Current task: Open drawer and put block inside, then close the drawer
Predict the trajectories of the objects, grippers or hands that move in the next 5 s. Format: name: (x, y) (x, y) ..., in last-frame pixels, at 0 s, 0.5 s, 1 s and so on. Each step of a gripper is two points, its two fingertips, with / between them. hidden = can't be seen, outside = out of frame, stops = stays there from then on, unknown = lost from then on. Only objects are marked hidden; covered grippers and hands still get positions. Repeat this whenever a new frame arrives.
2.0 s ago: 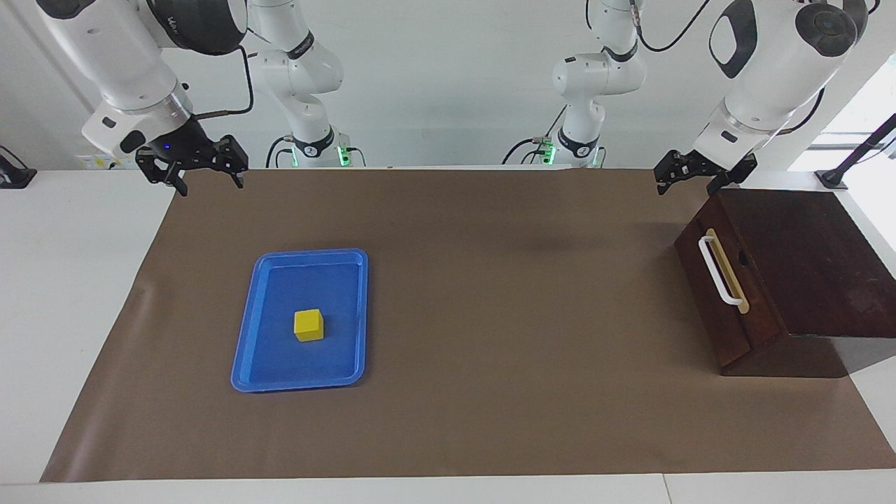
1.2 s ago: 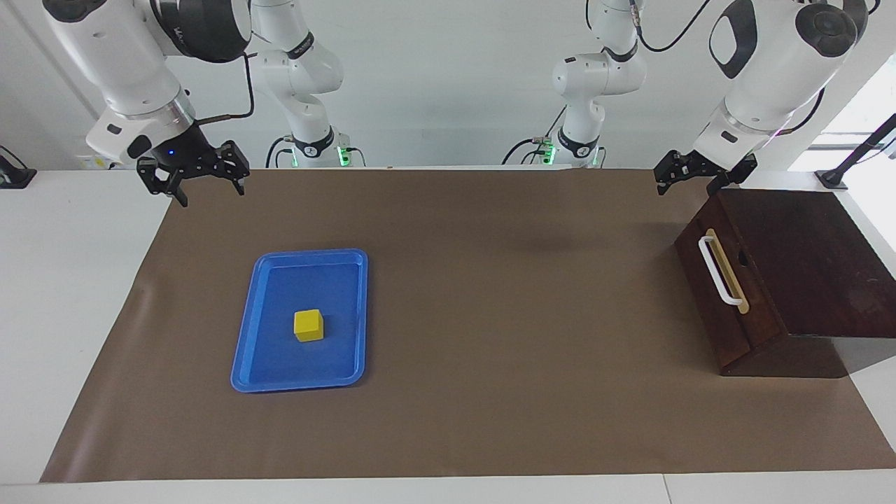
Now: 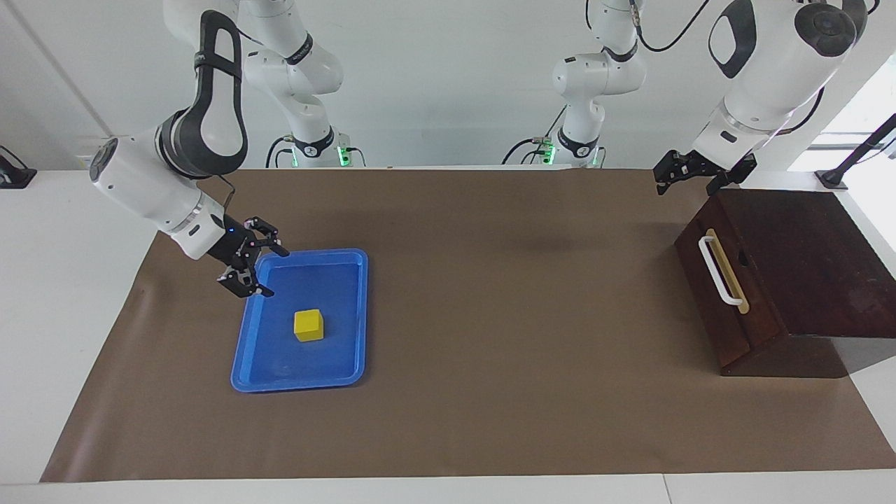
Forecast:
yellow block: (308, 325) (308, 325) (308, 325) (308, 325) (308, 325) (308, 325) (308, 325) (313, 323) (338, 308) (401, 298) (463, 290)
wooden drawer with white handle: (778, 277) (778, 277) (778, 277) (778, 277) (778, 277) (777, 277) (758, 277) (716, 277) (701, 277) stops
robot's left gripper: (662, 191)/(708, 191) (659, 191)/(705, 191) (666, 231)/(715, 224) (676, 270)/(723, 263) (677, 276)/(722, 269) (674, 284)/(719, 278) (656, 295)/(699, 286) (609, 295)/(650, 287) (595, 294)/(636, 285) (608, 273)/(645, 254) (588, 279)/(598, 245)
robot's right gripper: (272, 294)/(286, 258) (283, 310)/(288, 275) (286, 322)/(288, 288) (293, 329)/(294, 295) (297, 335)/(298, 301) (301, 341)/(302, 306) (307, 337)/(308, 312) (314, 335)/(314, 315) (332, 321)/(332, 297) (401, 312)/(401, 288) (470, 303)/(471, 279)

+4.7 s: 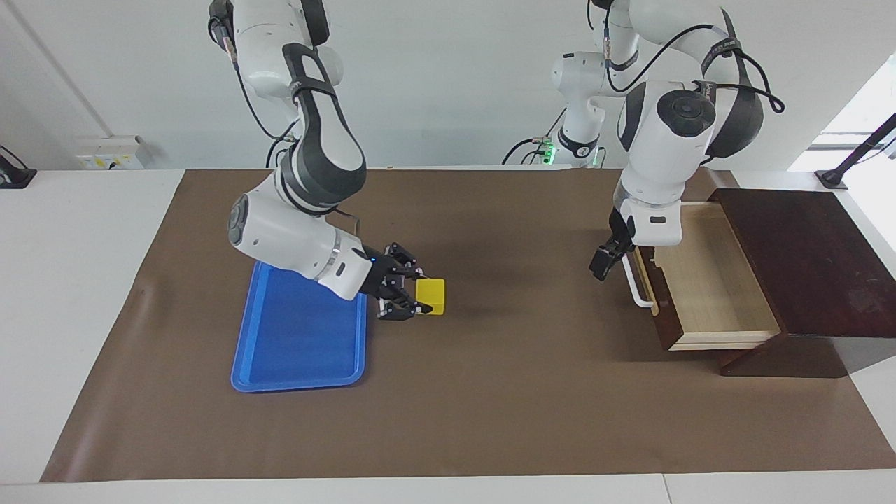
yellow block: (430, 295) (493, 285) (515, 277) (524, 272) (526, 270) (526, 270) (532, 269) (562, 262) (592, 256) (649, 248) (707, 249)
robot's left gripper: (601, 276)/(626, 250) (579, 278)/(581, 242) (558, 284)/(554, 247) (547, 288)/(543, 252) (540, 291)/(537, 255) (536, 285)/(535, 260) (537, 284)/(536, 262) (537, 283)/(536, 261) (578, 275)/(575, 252) (718, 255)/(708, 232) (719, 267)/(711, 245)
robot's right gripper: (432, 309)/(432, 285) (499, 296)/(500, 273) (519, 286)/(520, 264) (525, 282)/(526, 259) (526, 281)/(527, 259) (525, 282)/(526, 260) (525, 281)/(526, 259) (520, 285)/(525, 249) (508, 285)/(514, 244) (448, 304)/(459, 260) (360, 330)/(379, 286)

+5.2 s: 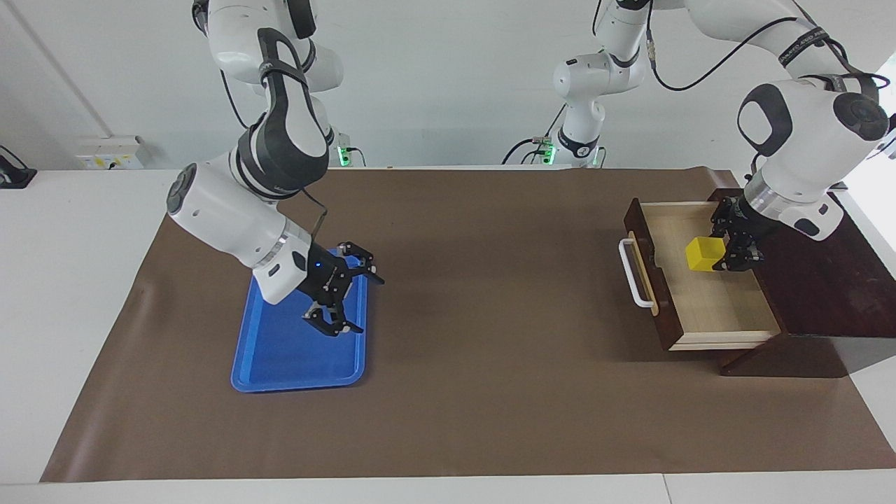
wooden drawer with white handle: (701, 277) (701, 277) (701, 277) (701, 277) (702, 277) (717, 276) (770, 277) (778, 277) stops
robot's left gripper: (713, 271)/(706, 249) (705, 272)/(698, 249) (714, 272)/(700, 236) (641, 281)/(633, 244) (653, 285)/(644, 249) (686, 284)/(673, 248) (740, 281)/(725, 245) (743, 265)/(737, 229) (685, 203)/(714, 180) (669, 202)/(708, 189) (673, 197)/(716, 190)
robot's right gripper: (332, 331)/(356, 288) (271, 315)/(305, 275) (209, 268)/(256, 237) (185, 193)/(236, 180) (180, 170)/(230, 168) (178, 180)/(229, 181) (173, 176)/(224, 177) (175, 177)/(227, 177) stops

